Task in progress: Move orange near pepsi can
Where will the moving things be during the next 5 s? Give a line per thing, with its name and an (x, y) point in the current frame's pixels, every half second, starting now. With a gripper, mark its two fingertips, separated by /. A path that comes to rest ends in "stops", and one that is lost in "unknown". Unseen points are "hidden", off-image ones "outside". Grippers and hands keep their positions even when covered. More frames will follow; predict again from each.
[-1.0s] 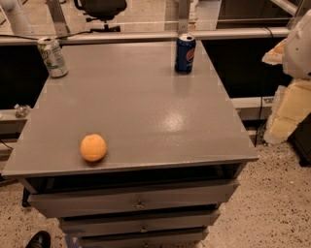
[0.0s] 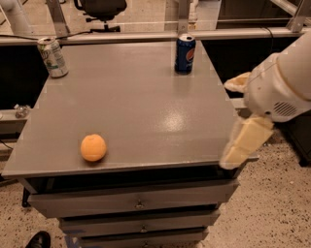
orange: (93, 148) (93, 148) (93, 148) (93, 148) (93, 148) (93, 148) (93, 148) (98, 143) (105, 137) (118, 120) (118, 120)
robot gripper: (225, 85)/(224, 166) (188, 97)/(180, 175) (155, 101)/(139, 177) (132, 104)/(110, 179) (114, 111)/(88, 184) (106, 120)/(82, 180) (96, 131)/(81, 161) (99, 130)/(86, 153) (105, 124)/(93, 148) (119, 108)/(107, 130) (119, 108)/(106, 130)

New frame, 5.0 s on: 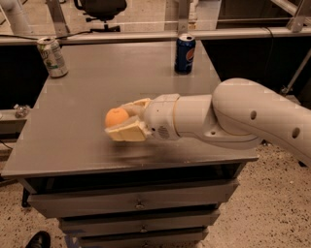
orange: (118, 120) (128, 115) (154, 98) (179, 81) (199, 69) (201, 66) (199, 63) (197, 65) (198, 64) (197, 67) (195, 69)
robot gripper: (119, 108)/(106, 130) (129, 103)/(116, 124) (157, 87)/(142, 106) (183, 71)/(169, 89) (203, 61)/(189, 77) (204, 57)/(191, 73) (203, 55)/(190, 70) (200, 56)/(188, 71) (201, 57)/(189, 70) (205, 56)/(187, 74) (218, 51)/(186, 84)

